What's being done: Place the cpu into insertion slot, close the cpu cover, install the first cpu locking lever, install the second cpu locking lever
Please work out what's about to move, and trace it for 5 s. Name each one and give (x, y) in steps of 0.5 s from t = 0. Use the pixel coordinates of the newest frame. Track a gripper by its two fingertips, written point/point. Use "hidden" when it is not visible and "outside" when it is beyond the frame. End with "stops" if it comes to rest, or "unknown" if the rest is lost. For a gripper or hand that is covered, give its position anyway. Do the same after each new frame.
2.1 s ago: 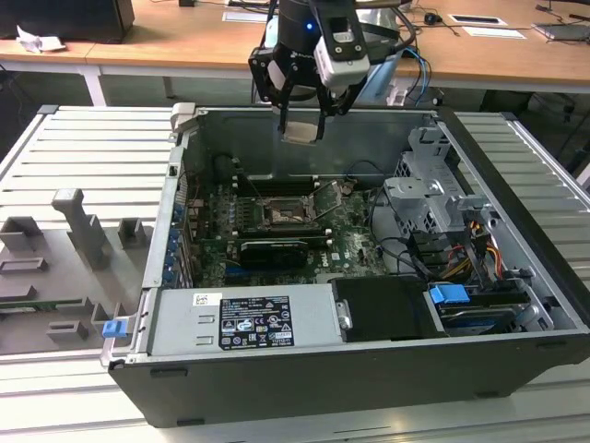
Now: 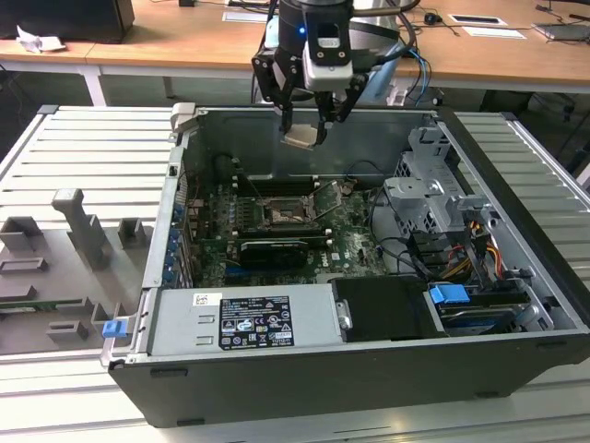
gripper: (318, 146)/(288, 137) (318, 146)/(289, 137) (318, 147)/(289, 138) (318, 148)/(290, 138) (318, 149)/(290, 138) (318, 150)/(291, 138) (318, 151)/(292, 139) (318, 152)/(294, 139) (318, 154)/(295, 139) stops

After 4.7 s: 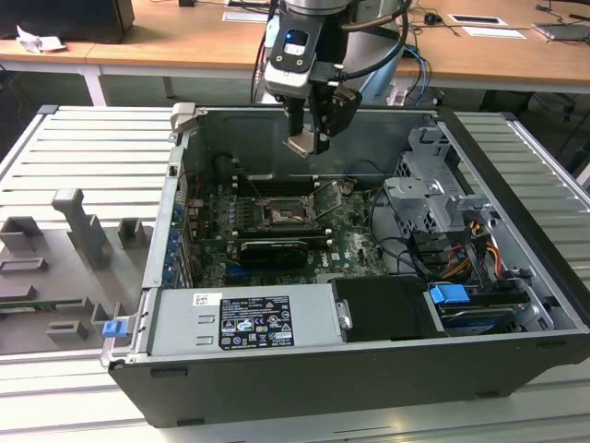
silver CPU chip: (304, 142) (304, 145) (304, 148) (304, 150) (304, 152) (304, 153) stops
gripper: (318, 156)/(297, 141) (318, 159)/(298, 143) (317, 162)/(297, 146) (317, 165)/(297, 149) (316, 166)/(298, 150) (316, 168)/(298, 151) stops

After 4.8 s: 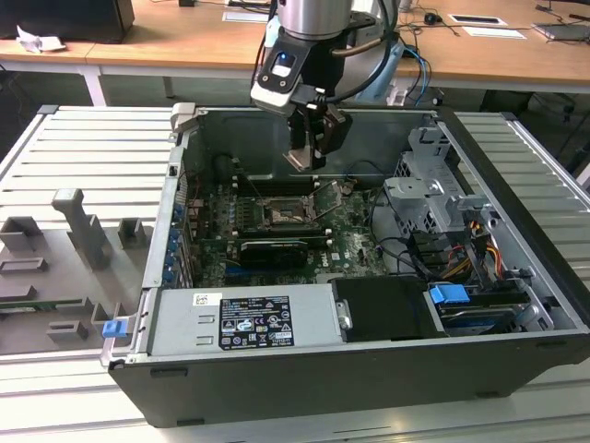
silver CPU chip: (303, 157) (303, 157) (303, 159) (303, 160) (303, 162) (303, 163) (303, 165) stops
gripper: (315, 172)/(299, 154) (315, 173)/(299, 155) (315, 174)/(299, 156) (314, 175)/(299, 158) (314, 177)/(299, 159) (314, 178)/(299, 160) (314, 179)/(299, 161) stops

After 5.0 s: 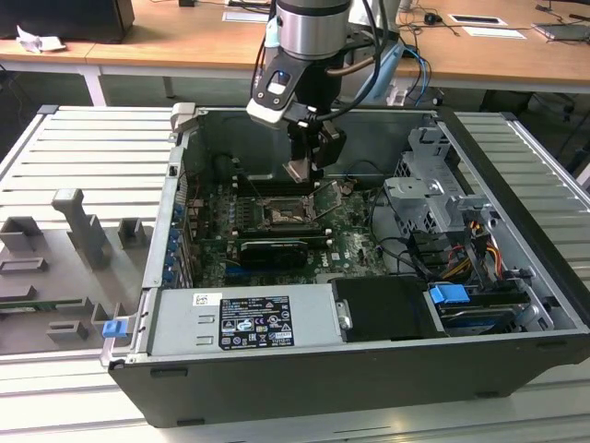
silver CPU chip: (302, 169) (302, 170) (302, 172) (302, 174) (302, 175) (302, 177) (302, 178) (302, 179) (302, 181) (302, 184) (297, 188)
gripper: (313, 184)/(299, 166) (313, 186)/(300, 168) (312, 187)/(301, 169) (312, 189)/(302, 170) (311, 190)/(303, 171) (310, 192)/(303, 172) (309, 193)/(303, 173) (308, 194)/(303, 175) (308, 195)/(304, 176) (306, 201)/(302, 181) (298, 206)/(295, 187)

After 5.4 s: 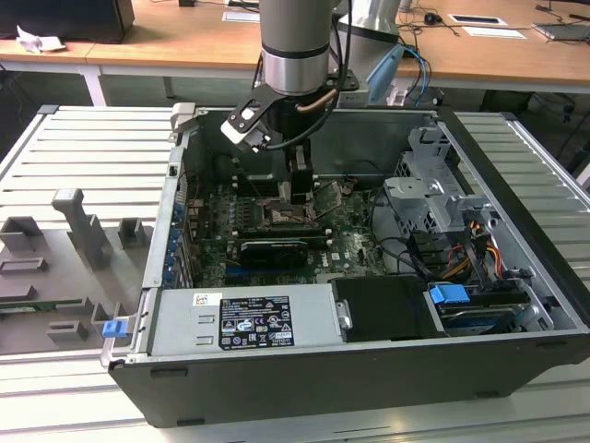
silver CPU chip: (292, 192) (292, 193) (292, 195) (291, 197) (290, 199) (289, 202) (288, 204) (287, 207) stops
gripper: (298, 207)/(295, 187) (298, 208)/(295, 189) (297, 210)/(294, 191) (293, 213)/(290, 193) (292, 215)/(289, 196) (291, 218)/(289, 198) stops

